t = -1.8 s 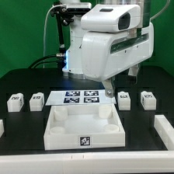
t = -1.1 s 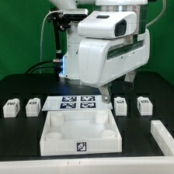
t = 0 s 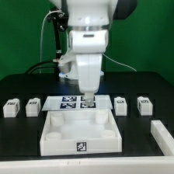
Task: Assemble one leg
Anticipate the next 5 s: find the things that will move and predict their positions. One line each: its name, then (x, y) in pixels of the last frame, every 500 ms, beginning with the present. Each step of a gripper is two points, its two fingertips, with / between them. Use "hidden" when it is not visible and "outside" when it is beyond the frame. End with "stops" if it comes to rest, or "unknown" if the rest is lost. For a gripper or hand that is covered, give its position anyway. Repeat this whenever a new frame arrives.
white square tabletop: (81, 132) (81, 132) (82, 133) (82, 134) (82, 134) (119, 140) (122, 142) stops
gripper: (91, 102)/(91, 92) (78, 123)/(76, 111) (77, 122)/(76, 113) (77, 118)/(76, 117) (77, 118)/(77, 117) (109, 125)/(109, 123) (117, 127)/(116, 126) (117, 131)/(115, 123) (118, 134)/(114, 121) (120, 117)/(121, 106) (138, 96)/(150, 90)

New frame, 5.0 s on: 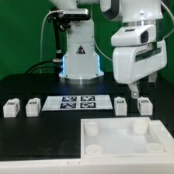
white table leg with tags: (145, 106) (145, 106) (145, 106) (145, 106) (145, 106) (145, 106) (146, 105) (145, 98) (143, 86) (144, 74) (146, 70)
gripper: (138, 96)/(150, 90) (138, 95)/(160, 90) (139, 98)/(163, 94) (136, 103)/(160, 99) (139, 106)/(162, 103) (138, 107)/(161, 104) (144, 107)/(155, 105) (144, 107)/(154, 105) (140, 95)/(151, 92) (140, 62)/(153, 59) (140, 61)/(154, 59)

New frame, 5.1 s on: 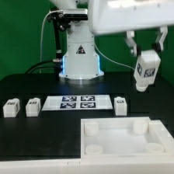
white table leg with tags: (147, 70) (144, 69) (148, 92) (152, 114) (156, 125) (157, 130) (156, 131) (156, 130) stops
gripper: (140, 52)/(154, 50) (133, 47)/(149, 46) (136, 65)/(152, 63) (142, 93)/(157, 91) (146, 105)/(161, 103) (146, 111)/(161, 108) (146, 111)/(161, 109) (137, 114)/(169, 109) (137, 114)/(169, 109) (146, 105)/outside (141, 116)/outside

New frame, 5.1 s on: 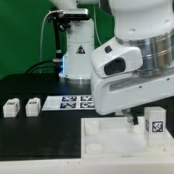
white table leg with tags: (156, 130) (154, 130) (154, 130) (156, 132) (156, 132) (156, 132) (156, 132) (158, 132) (158, 132) (157, 133) (156, 133)
gripper: (139, 119)/(172, 110) (141, 122)/(171, 114) (146, 119)/(164, 118) (147, 120)/(159, 125) (147, 120)/(156, 126) (142, 115)/(172, 124) (141, 122)/outside (146, 124)/outside (151, 122)/(169, 124) (147, 123)/(157, 129) (144, 122)/(159, 131)

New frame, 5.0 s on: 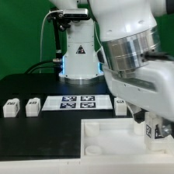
gripper: (144, 122)/(159, 131) (139, 125)/outside (138, 127)/outside (147, 125)/(164, 125) (148, 124)/(159, 128) (151, 122)/(162, 129) (146, 120)/outside (144, 126)/outside (150, 125)/(172, 123) (150, 123)/(166, 126) (152, 123)/(161, 130)

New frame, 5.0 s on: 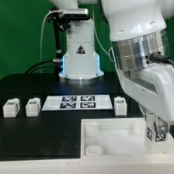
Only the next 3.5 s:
gripper: (152, 123)/(161, 130) (146, 124)/(172, 131) (138, 128)/outside (141, 131)/(172, 127) (148, 129)/(165, 129) (152, 126)/(161, 132) (157, 126)/(158, 133) (157, 126)/(155, 133)

